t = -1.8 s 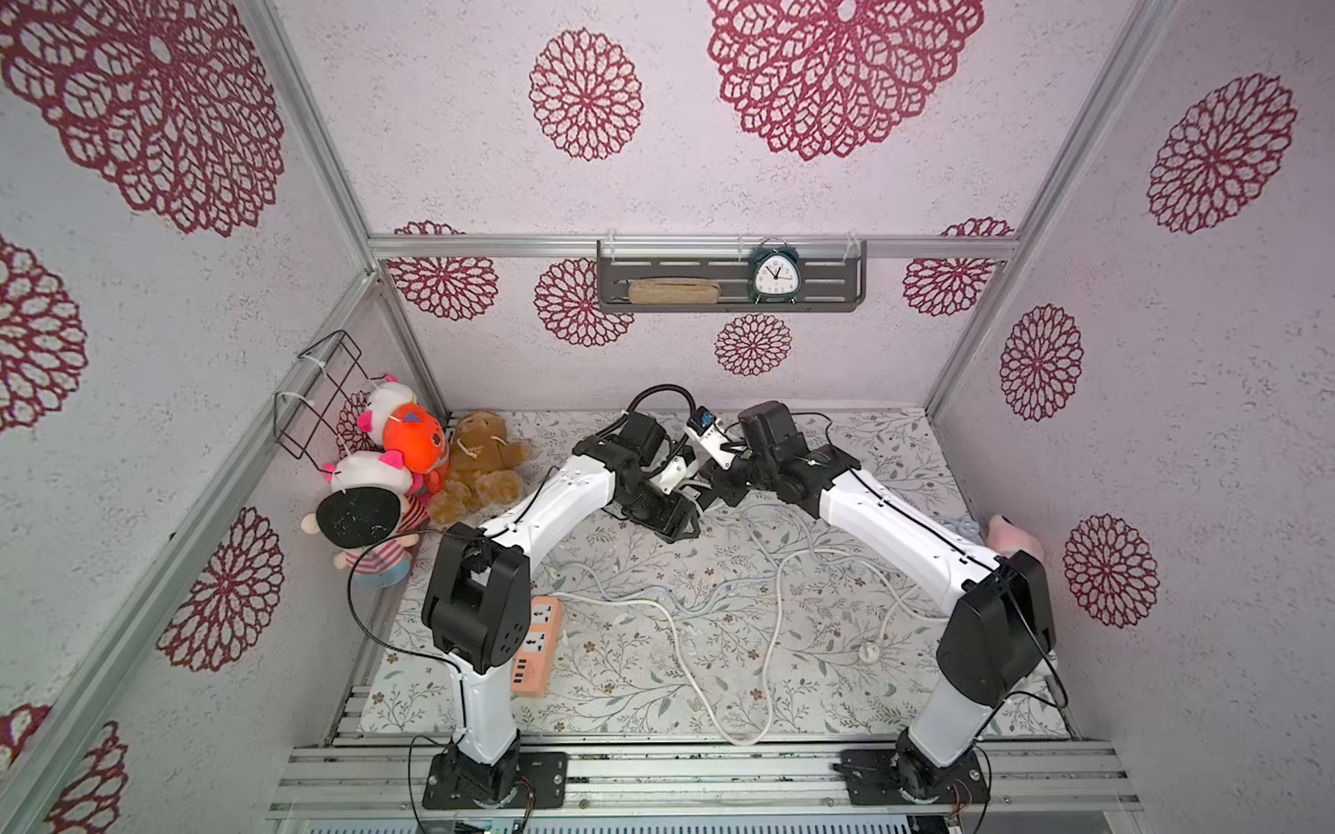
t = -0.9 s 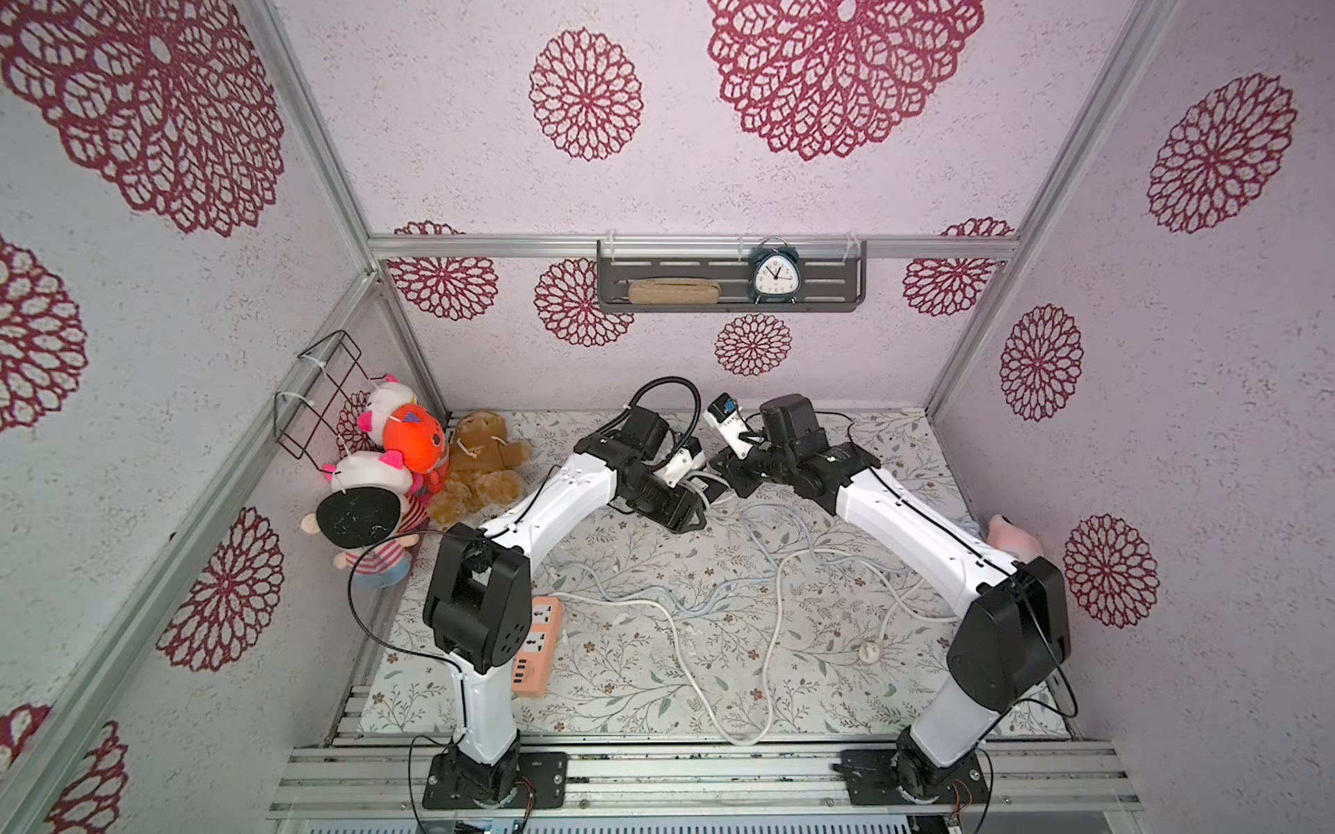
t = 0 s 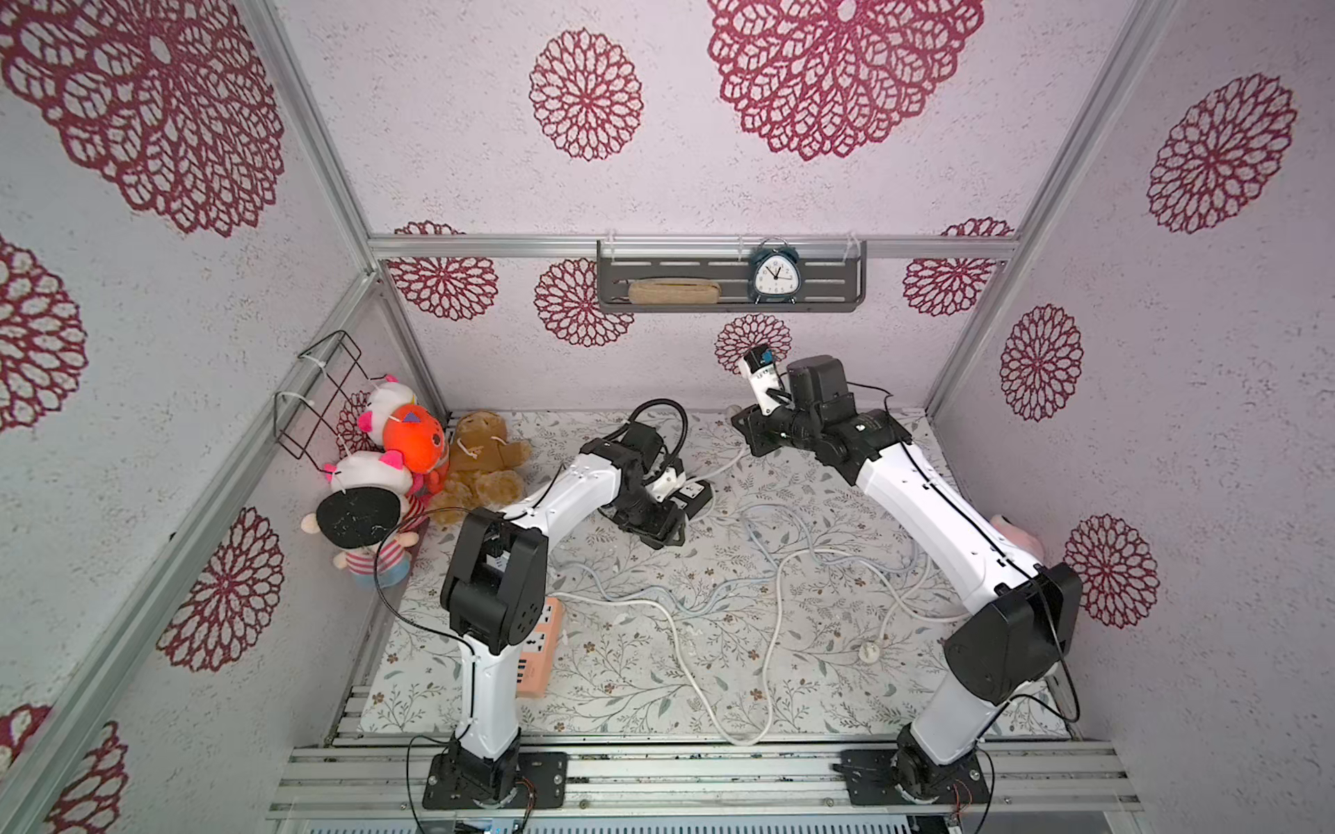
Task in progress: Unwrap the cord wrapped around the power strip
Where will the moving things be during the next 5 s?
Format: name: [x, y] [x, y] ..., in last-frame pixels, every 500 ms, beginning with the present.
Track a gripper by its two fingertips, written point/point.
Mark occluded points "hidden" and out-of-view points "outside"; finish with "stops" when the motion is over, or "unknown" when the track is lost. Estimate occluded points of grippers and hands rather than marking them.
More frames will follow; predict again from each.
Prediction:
black power strip: [682, 505] [701, 523] [678, 484] [650, 463] [657, 464] [658, 468] [667, 469] [673, 470] [679, 472] [680, 475] [673, 483]
white cord of the black power strip: [707, 484] [727, 495] [701, 498] [691, 506] [675, 501] [678, 498] [689, 499] [694, 500] [695, 501] [685, 504] [681, 508]
robot's left gripper: [653, 534]/[680, 543] [669, 545]/[691, 560] [661, 522]/[683, 537] [622, 497]/[651, 505] [632, 498]/[663, 505] [640, 505]/[672, 507] [648, 506]/[681, 506] [659, 507]/[691, 507] [646, 484]/[695, 495] [622, 466]/[656, 457] [644, 450]/[666, 437]
robot's right gripper: [736, 420]/[746, 416] [760, 403]/[770, 402] [768, 453]/[777, 453] [781, 456]/[791, 456] [752, 475]/[778, 478] [700, 462]/[718, 467] [672, 469]/[689, 477] [667, 462]/[677, 468] [685, 465]/[694, 471] [681, 458]/[687, 463] [672, 467]/[677, 472]

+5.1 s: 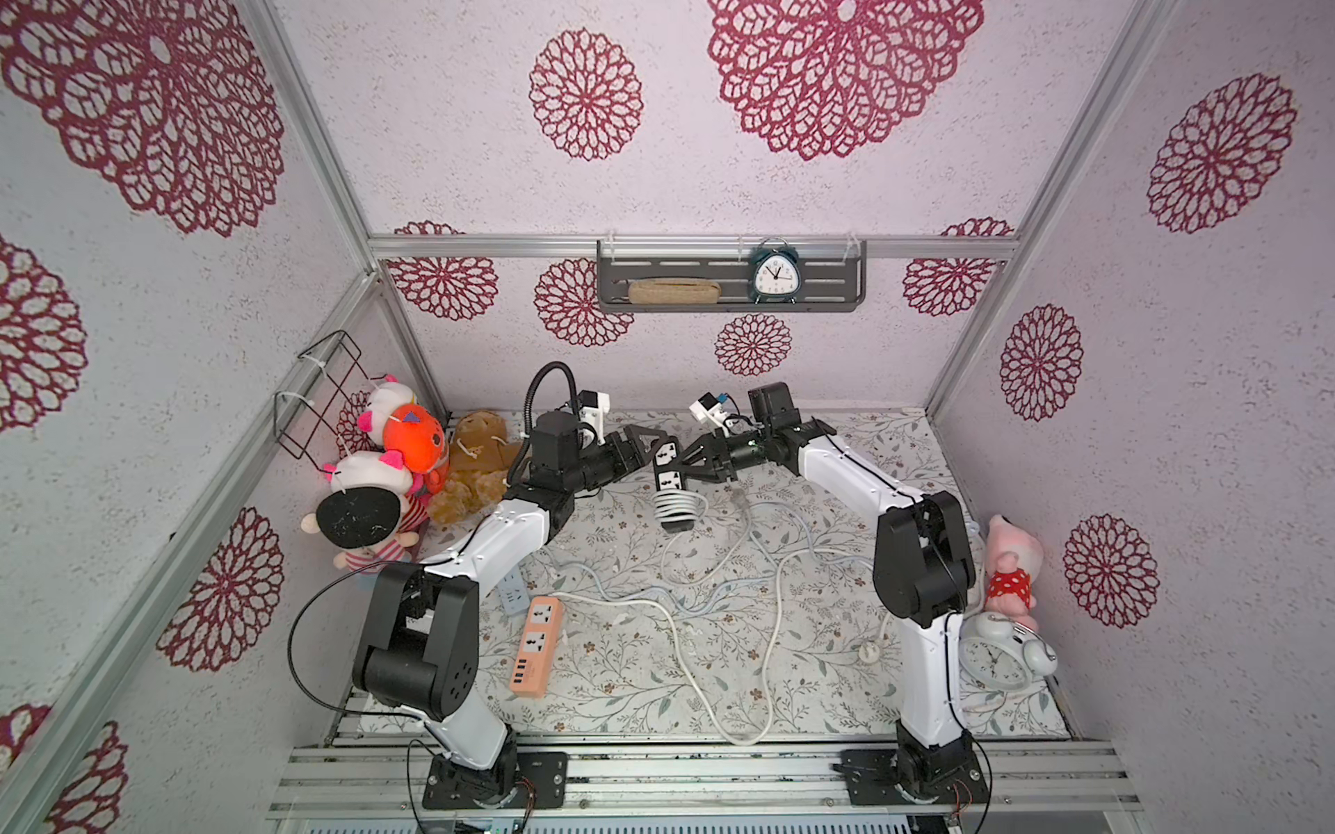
black power strip: [672, 484] [668, 478] [669, 476] [667, 482] [654, 478] [651, 473] [651, 467] [649, 459] [647, 417] [629, 456] [615, 466]
white cord of the black power strip: [680, 509] [676, 504] [676, 502] [676, 507] [667, 501] [665, 496] [665, 490] [667, 471] [667, 448] [668, 467] [671, 473]
robot's left gripper: [646, 449]/[666, 436] [656, 446]/[670, 435] [660, 440]/[666, 433] [655, 447]/[662, 440] [632, 449]/[639, 440] [629, 442]/[634, 432] [625, 442]/[629, 431] [617, 440]/[619, 428] [613, 403]/[614, 390] [592, 457]/[591, 444] [586, 456]/[588, 444]
robot's right gripper: [671, 466]/[675, 471] [664, 461]/[667, 467] [667, 457]/[669, 464] [684, 439]/[693, 453] [727, 492]/[747, 489] [689, 504]/[717, 499] [680, 489]/[687, 487] [693, 459]/[695, 458] [689, 510]/[691, 508] [722, 477]/[724, 476] [715, 430]/[718, 429]

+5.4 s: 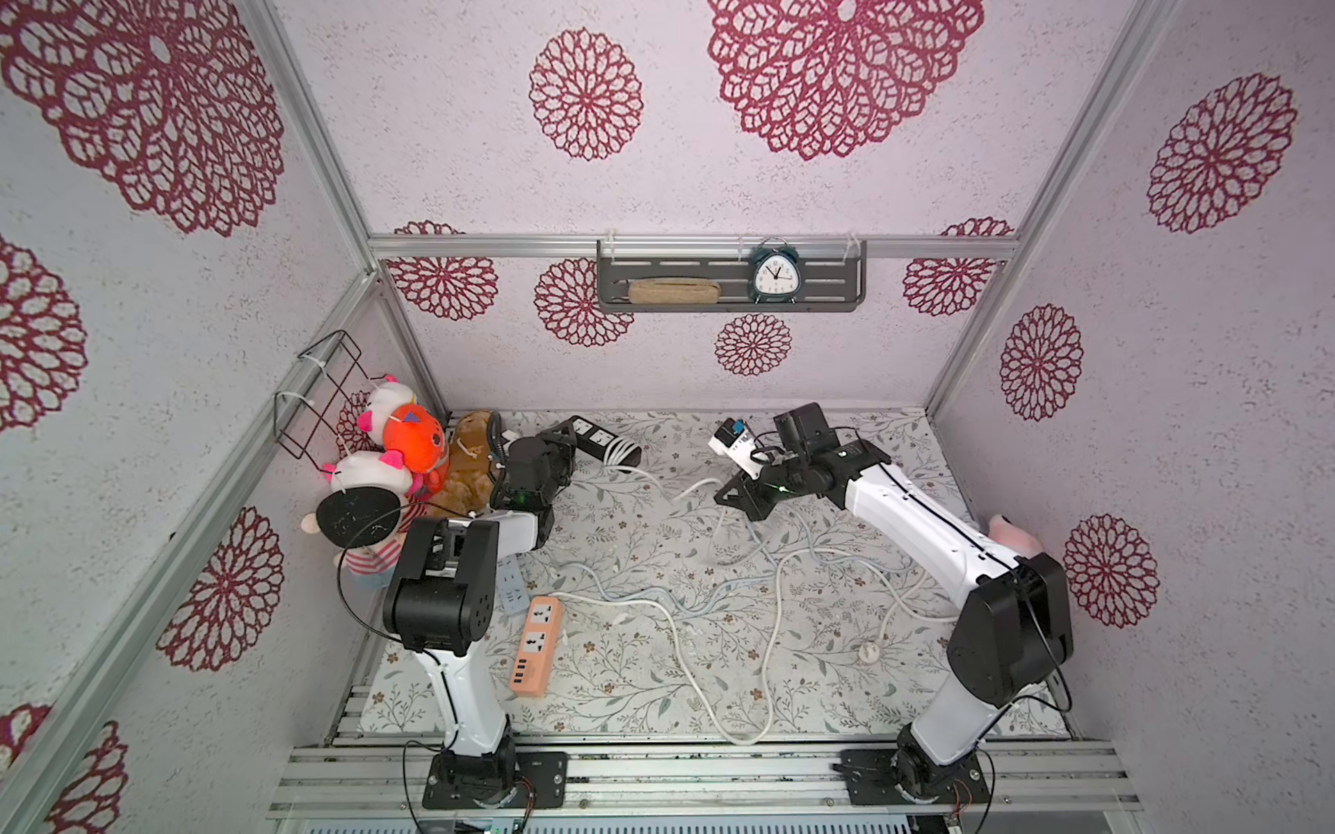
black power strip: [601, 442] [563, 448] [557, 471] [570, 468] [595, 462] [615, 462] [620, 464] [621, 454] [628, 421] [617, 465] [609, 459]
white cord of the black power strip: [657, 477] [667, 477] [688, 427] [713, 432] [715, 466] [691, 472] [676, 477] [676, 473] [678, 471] [701, 461] [709, 442]
robot's left gripper: [568, 436]/[568, 424] [528, 447]/[524, 435] [522, 469]/[517, 456] [531, 471]/[527, 458] [561, 461]/[559, 448] [579, 458]/[578, 445] [586, 461]/[586, 447] [585, 453]/[585, 440] [590, 418]/[589, 404] [579, 461]/[578, 447] [569, 453]/[572, 439]
robot's right gripper: [717, 498]/[719, 496] [753, 491]/[755, 490] [794, 385]/[797, 384] [863, 408]/[866, 407] [828, 471]/[854, 468] [705, 456]/[729, 427] [681, 483]/[700, 458] [688, 469]/[690, 466] [691, 502]/[692, 500] [725, 459]/[727, 457] [733, 426]/[735, 423]

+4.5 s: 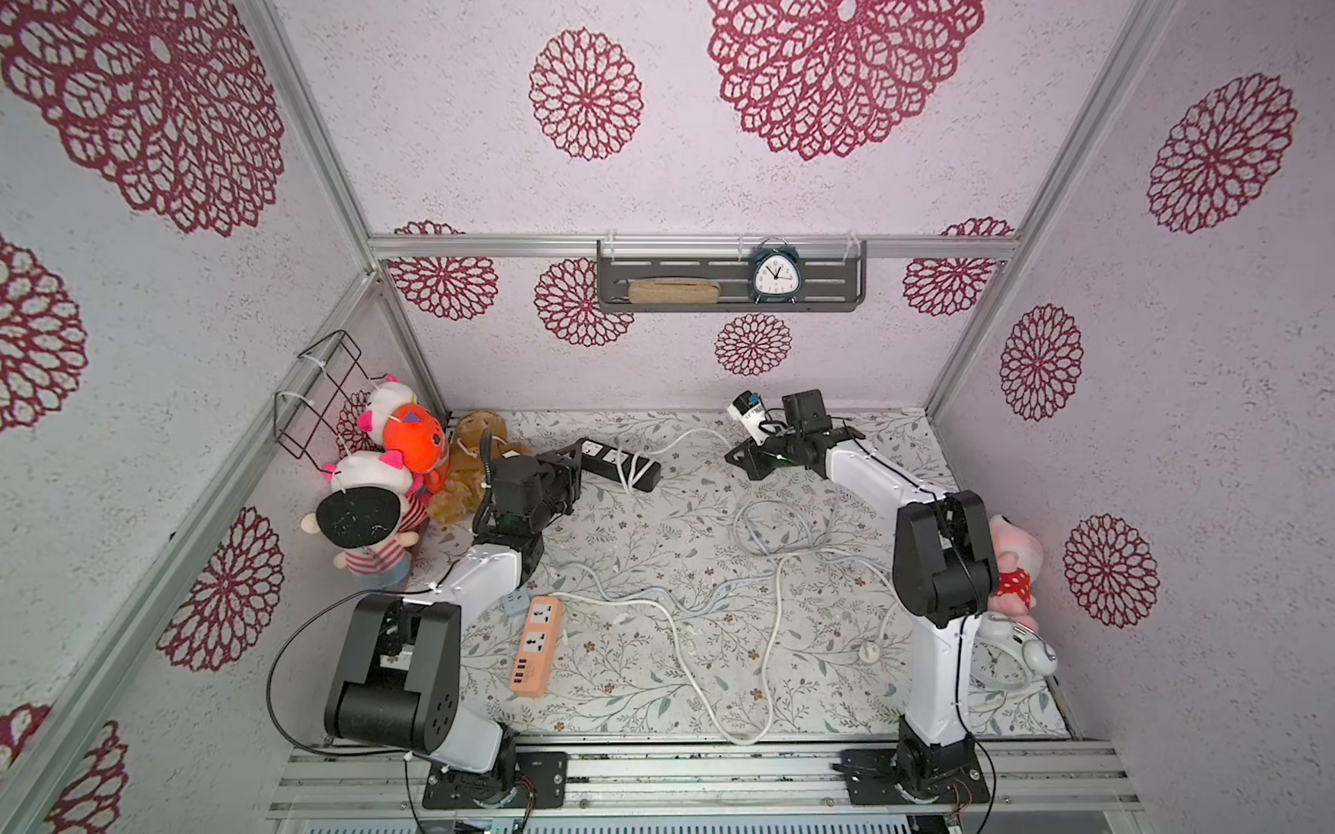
black power strip: [617, 465] [609, 459] [588, 451] [562, 460] [540, 465] [559, 467] [582, 452] [597, 461] [613, 467] [620, 471] [626, 475]
white cord of the black power strip: [701, 461] [709, 442] [712, 467] [727, 464] [743, 457] [736, 482] stops
robot's left gripper: [579, 461]/[578, 447] [569, 453]/[572, 439] [550, 423]/[551, 409] [520, 463]/[520, 449] [498, 468]/[497, 453] [520, 466]/[520, 451] [543, 447]/[545, 434] [561, 448]/[565, 435] [580, 449]/[584, 437] [589, 451]/[593, 439] [595, 453]/[599, 442]
robot's right gripper: [725, 459]/[727, 457] [733, 426]/[735, 423] [758, 490]/[760, 488] [827, 444]/[830, 443] [920, 430]/[924, 430] [901, 449]/[919, 449] [834, 447]/[856, 441] [775, 475]/[794, 463] [766, 455]/[788, 446] [765, 452]/[779, 447] [820, 451]/[834, 451]

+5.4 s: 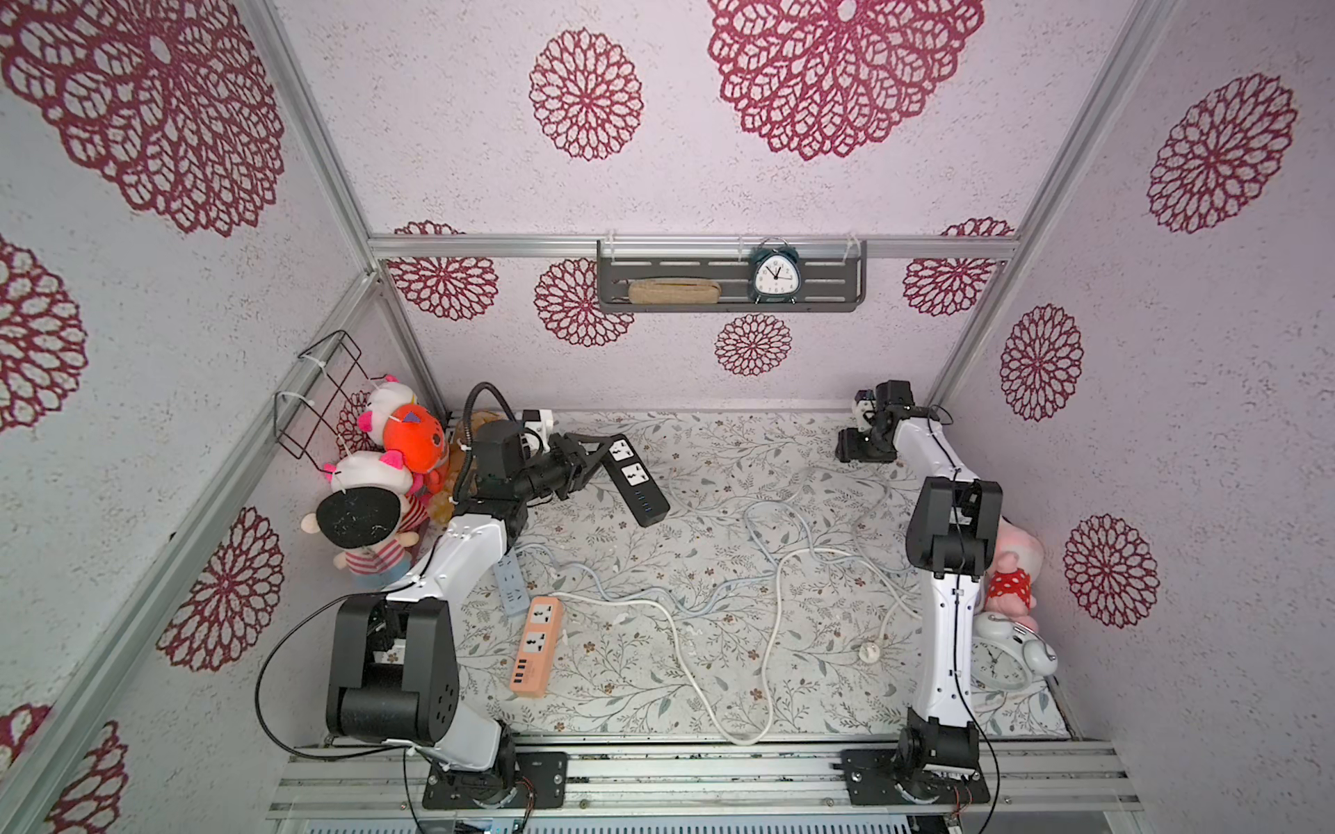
black power strip: [634, 480] [647, 482] [640, 517] [637, 528] [632, 541] [635, 528] [643, 518] [649, 514] [646, 509] [634, 502] [622, 500]
robot's left gripper: [608, 454]/[612, 443] [638, 447]/[641, 439] [651, 478]/[653, 473] [651, 486]/[653, 482] [643, 509]/[648, 504] [639, 499]/[648, 494] [645, 480]/[652, 475] [649, 478]/[657, 474] [632, 477]/[653, 467] [550, 450]/[592, 440] [527, 475]/[573, 462]
robot's right gripper: [836, 453]/[863, 453] [712, 457]/[731, 445] [688, 475]/[706, 458] [647, 496]/[659, 483] [679, 489]/[682, 487] [705, 485]/[721, 476] [670, 502]/[697, 499] [633, 508]/[661, 509] [634, 510]/[657, 511] [615, 483]/[638, 484] [608, 493]/[631, 497]

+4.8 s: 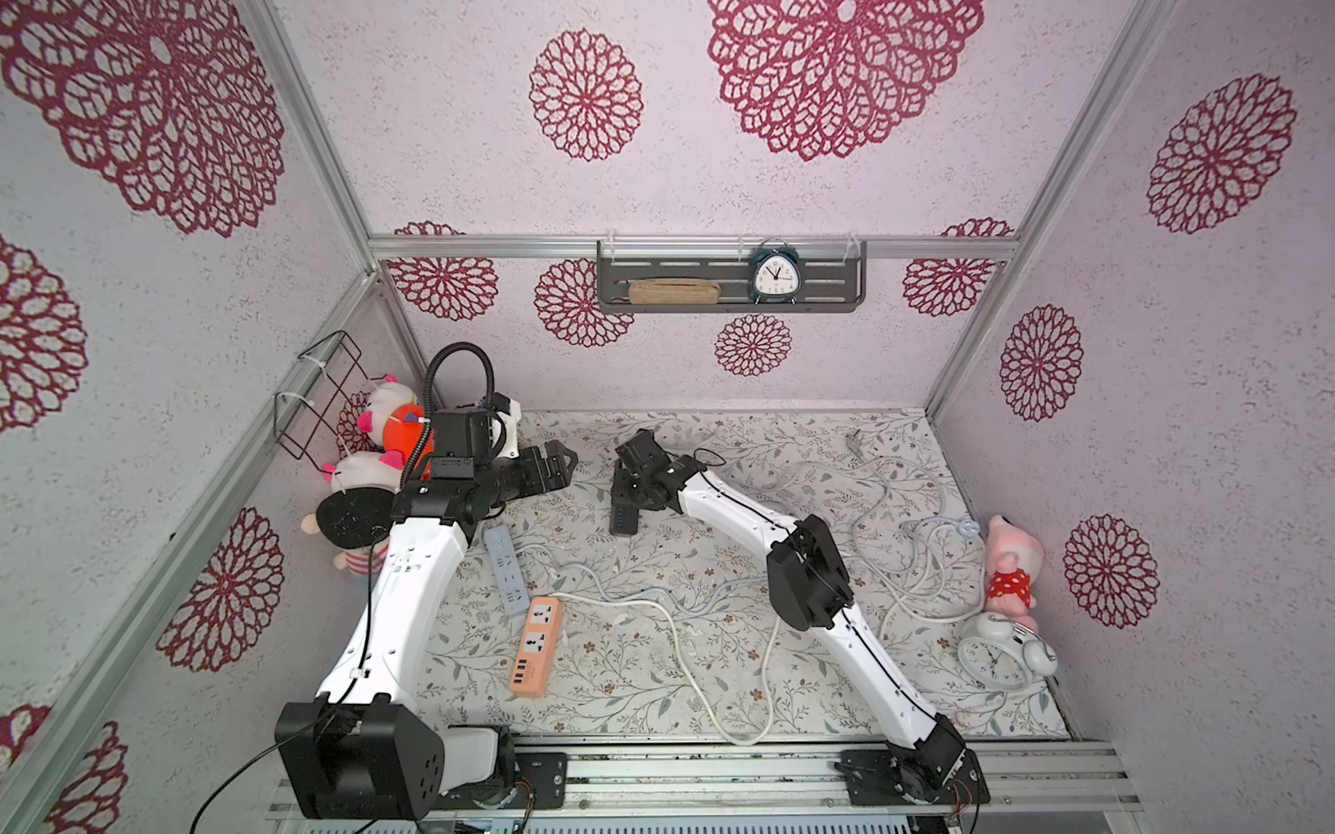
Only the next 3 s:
robot's left gripper: [530, 469]/[576, 458] [528, 487]/[574, 471] [522, 487]/[569, 471] [464, 503]/[518, 488] [443, 525]/[497, 510] stops
robot's right gripper: [612, 491]/[635, 494] [607, 493]/[634, 497] [605, 495]/[642, 492] [778, 447]/[831, 449] [850, 536]/[904, 540] [850, 525]/[904, 529] [858, 527]/[912, 533]

